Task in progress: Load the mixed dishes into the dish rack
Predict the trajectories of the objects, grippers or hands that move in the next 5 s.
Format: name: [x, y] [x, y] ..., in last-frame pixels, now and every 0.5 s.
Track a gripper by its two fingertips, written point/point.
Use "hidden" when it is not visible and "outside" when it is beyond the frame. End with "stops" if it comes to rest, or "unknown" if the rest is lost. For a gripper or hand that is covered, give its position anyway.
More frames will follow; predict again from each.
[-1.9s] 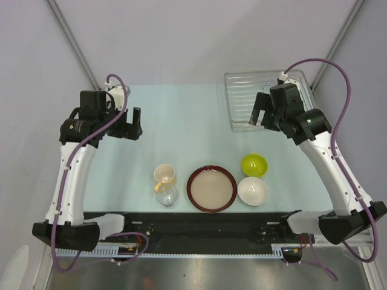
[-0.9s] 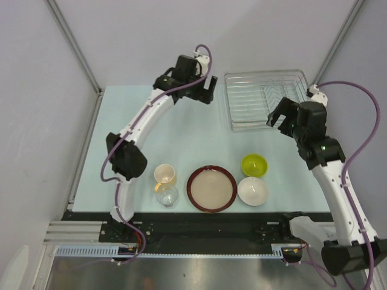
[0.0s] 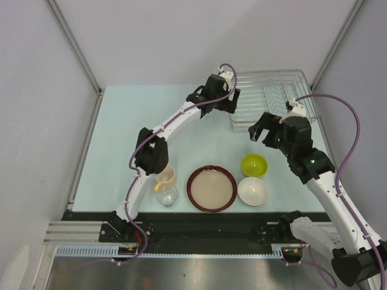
wire dish rack: [270, 100] [270, 100] [253, 105] [233, 112] [220, 121] [214, 125] [209, 126] [205, 126] stops
robot's left gripper: [219, 102]/[236, 107] [215, 103]/[231, 110] [206, 107]/[220, 113] [169, 121]/[183, 126] [160, 132]/[173, 137] [152, 138]/[166, 143] [145, 138]/[159, 142] [137, 128]/[158, 135] [129, 147]/[148, 160] [133, 139]/[152, 153] [132, 139]/[151, 152]
robot's right gripper: [250, 128]/[271, 134] [251, 123]/[271, 129] [251, 122]/[271, 127] [264, 117]/[284, 125] [258, 118]/[277, 125] [248, 118]/[261, 122] [239, 118]/[253, 121] [238, 108]/[256, 111] [235, 133]/[253, 134] [254, 164]/[272, 170] [265, 175]/[279, 182]

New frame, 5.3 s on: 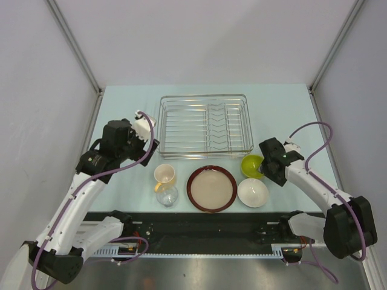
lime green bowl: [253, 166] [253, 166] [255, 163] [253, 150] [245, 110] [240, 94] [239, 99] [239, 108] [236, 113] stops
robot's left gripper: [132, 138]/[151, 152] [132, 138]/[151, 152] [131, 138]/[151, 152] [132, 137]/[151, 150] [129, 144]/[149, 157] [129, 146]/[149, 159] [128, 147]/[148, 159] [128, 148]/[148, 160] [127, 148]/[147, 160] [127, 147]/[147, 159] [123, 140]/[144, 152]
robot's right gripper: [264, 173]/[277, 181] [261, 170]/[270, 176] [267, 173]/[267, 173] [269, 164]/[270, 164] [255, 98]/[255, 98] [249, 89]/[249, 89] [244, 101]/[244, 101] [245, 104]/[245, 104] [238, 112]/[245, 107] [230, 104]/[244, 99] [258, 174]/[276, 179]

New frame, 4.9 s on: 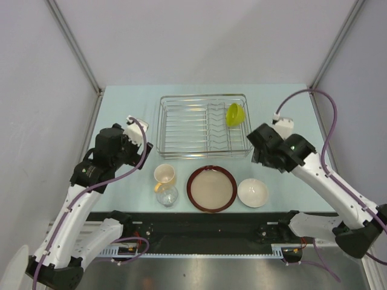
white bowl: [253, 193] [253, 193] [253, 193] [252, 192] [245, 179] hidden hidden hidden [239, 136] stops
robot's right gripper: [260, 157]/[279, 162] [259, 195]/[276, 202] [257, 197]/[272, 205] [261, 203]/[263, 204] [260, 178]/[260, 178] [257, 121]/[257, 121] [260, 118]/[260, 118] [255, 124]/[255, 124] [251, 129]/[251, 129] [236, 132]/[246, 127] [240, 150]/[256, 149]

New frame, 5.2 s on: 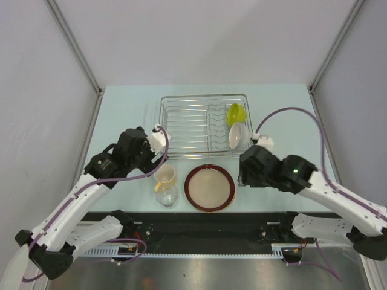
red-rimmed plate: [209, 187] [209, 187] [209, 187] [210, 187] [211, 187] [212, 187] [213, 186] [212, 185] [211, 181] [211, 180] [210, 176]
clear drinking glass: [167, 195] [167, 195] [167, 195] [163, 198] [160, 200] stops
robot's left gripper: [139, 145]/[155, 162] [167, 151]/[176, 173] [181, 157]/[186, 178] [182, 165]/[184, 186] [183, 169]/[183, 190] [187, 169]/[186, 190] [188, 171]/[186, 192] [188, 173]/[186, 193] [188, 171]/[185, 192] [188, 171]/[186, 191] [192, 173]/[189, 193]
robot's right gripper: [239, 179]/[255, 179] [231, 190]/[244, 193] [226, 185]/[236, 188] [228, 186]/[237, 189] [227, 186]/[235, 189] [230, 188]/[236, 191] [231, 187]/[236, 190] [228, 190]/[232, 191] [228, 187]/[231, 189] [229, 188]/[230, 188] [229, 180]/[229, 180]

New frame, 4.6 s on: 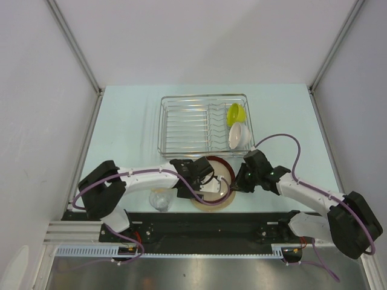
red-rimmed plate: [211, 179] [210, 176] [211, 183] [213, 161] [215, 135] [211, 108] [212, 85] [214, 87] [216, 90] [217, 92] [218, 93]
robot's left gripper: [188, 171]/[185, 191] [193, 173]/[189, 193] [197, 135]/[203, 159] [163, 107]/[179, 123] [154, 108]/[172, 120] [153, 117]/[170, 128] [154, 122]/[171, 132] stops
robot's right gripper: [229, 188]/[230, 188] [229, 180]/[229, 180] [230, 184]/[231, 184] [236, 162]/[237, 162] [236, 127]/[237, 127] [217, 86]/[218, 86] [218, 75]/[218, 75] [214, 83]/[215, 82] [214, 84]/[214, 84] [212, 88]/[212, 87] [218, 86]/[218, 86]

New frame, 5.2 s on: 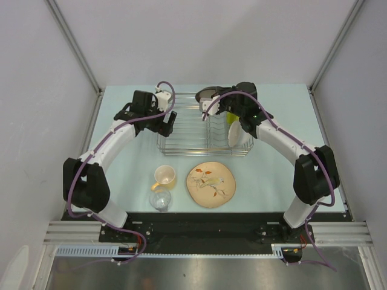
red-rimmed plate: [217, 94] [216, 97] [215, 103] [215, 105] [215, 107] [215, 109] stops
robot's left gripper: [155, 122]/[172, 131] [155, 124]/[172, 132] [155, 123]/[172, 132] [155, 123]/[172, 132] [154, 123]/[171, 131] [151, 120]/[169, 129] [159, 127]/[173, 143] [175, 147]/[182, 169] [182, 152]/[185, 173] [184, 159]/[183, 179] [186, 162]/[184, 182]
robot's right gripper: [217, 88]/[217, 87] [216, 90]/[216, 89] [215, 96]/[215, 96] [218, 93]/[218, 92] [223, 95]/[225, 90] [227, 89]/[235, 81] [235, 162]/[244, 160] [232, 187]/[242, 191] [233, 187]/[241, 193] [230, 184]/[236, 191] [226, 182]/[232, 189]

